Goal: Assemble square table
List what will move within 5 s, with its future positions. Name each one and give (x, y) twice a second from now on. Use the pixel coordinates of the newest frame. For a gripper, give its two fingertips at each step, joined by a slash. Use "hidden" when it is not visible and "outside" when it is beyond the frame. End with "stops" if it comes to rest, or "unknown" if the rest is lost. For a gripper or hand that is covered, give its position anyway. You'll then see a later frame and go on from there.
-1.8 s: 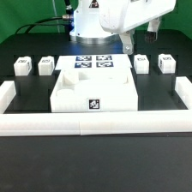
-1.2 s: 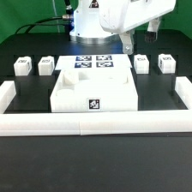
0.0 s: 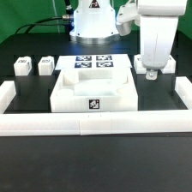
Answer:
white square tabletop: (95, 88) (95, 88) (95, 88) (95, 88) (94, 90) (93, 90) (93, 91) (131, 96) (144, 98) (146, 98) (146, 98)
gripper: (152, 76)/(152, 60) (150, 79)/(150, 63) (120, 65)/(119, 52) (100, 83)/(100, 70) (99, 80)/(99, 74) (99, 78)/(99, 76) (99, 78)/(100, 76) (132, 85)/(132, 84) (142, 86)/(141, 85) (144, 92)/(140, 79) (144, 92)/(140, 78)

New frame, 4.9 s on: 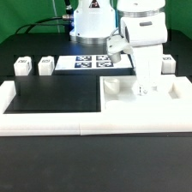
white table leg with tags: (167, 64) (167, 64) (167, 64) (167, 64) (167, 64) (167, 64) (167, 64) (167, 63) (167, 61) (168, 58) (167, 50)
gripper: (144, 92)/(140, 78) (145, 90)/(141, 76) (161, 61)/(169, 51) (160, 62)/(177, 53) (166, 58)/(190, 53) (160, 57)/(186, 53) (156, 56)/(182, 53) (158, 62)/(183, 61) (163, 62)/(178, 61) (165, 62)/(176, 61) (161, 38)/(173, 36)

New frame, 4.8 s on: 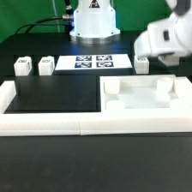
white table leg with tags: (168, 57) (166, 39) (169, 39) (174, 40) (182, 33) (182, 36) (190, 61) (183, 76) (183, 81) (182, 84) (181, 83)
gripper: (164, 55)/(175, 53) (160, 33)/(173, 32) (163, 30)/(177, 27) (166, 33)/(180, 30) (172, 22)/(190, 19) (169, 26)/(187, 24) (181, 49)/outside (174, 65)/(189, 63) (174, 74)/(189, 71) (169, 76)/outside (164, 77)/outside

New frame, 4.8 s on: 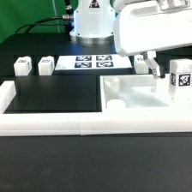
gripper: (164, 77)/outside (163, 77)/outside (160, 64)/outside (167, 72)/outside (172, 76)/outside (174, 75)/(190, 72) (174, 78)/outside (176, 77)/(190, 82) (175, 74)/outside (168, 75)/outside (168, 77)/outside

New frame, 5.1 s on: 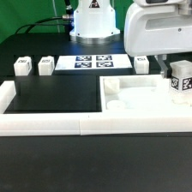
gripper: (172, 77)/outside (176, 76)/outside (176, 75)/(190, 80) (175, 76)/(183, 82) (170, 74)/outside (166, 79)/outside (174, 80)/outside (173, 79)/(188, 82) (173, 78)/(181, 83) (168, 77)/outside (166, 78)/outside

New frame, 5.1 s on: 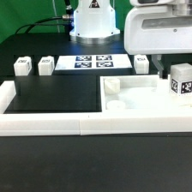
gripper: (169, 78)/outside (175, 79)/outside (176, 79)/(190, 83) (182, 78)/(186, 84) (176, 78)/outside (169, 81)/outside (168, 83)/outside (175, 82)/outside (182, 80)/(189, 86) (187, 79)/(187, 86) (186, 76)/(187, 90)

